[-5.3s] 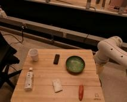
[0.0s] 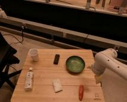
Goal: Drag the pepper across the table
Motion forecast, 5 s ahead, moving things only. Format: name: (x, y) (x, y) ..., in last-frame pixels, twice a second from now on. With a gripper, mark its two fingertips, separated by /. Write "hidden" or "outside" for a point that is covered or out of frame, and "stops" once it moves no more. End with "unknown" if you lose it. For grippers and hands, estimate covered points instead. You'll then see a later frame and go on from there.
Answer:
robot's right gripper: (97, 83)/(89, 69) (96, 84)/(87, 71) (95, 85)/(85, 72) (94, 85)/(84, 73) (92, 88)/(79, 78) (92, 91)/(79, 82) (92, 91)/(78, 83) (91, 90)/(78, 82) (91, 90)/(78, 82) (91, 90)/(78, 83) (90, 91)/(77, 84)

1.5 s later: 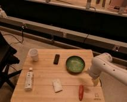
red pepper: (81, 93) (81, 93) (81, 93) (81, 93) (81, 93) (81, 93) (81, 93) (81, 93) (81, 92) (81, 91) (81, 90)
robot's right gripper: (94, 85)/(84, 73) (92, 88)/(79, 78) (92, 91)/(79, 82) (92, 91)/(78, 83) (91, 90)/(78, 82) (91, 90)/(78, 82) (91, 90)/(78, 83) (90, 91)/(77, 84) (88, 93)/(75, 86) (84, 90)/(79, 88) (83, 87)/(82, 87)

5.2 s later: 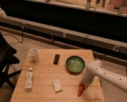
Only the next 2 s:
red pepper: (81, 89) (83, 88) (84, 87) (86, 85) (86, 83)
robot's right gripper: (84, 87)/(83, 86) (86, 85)/(85, 85) (87, 84)/(86, 83) (88, 82)/(87, 81) (89, 80)/(88, 80)

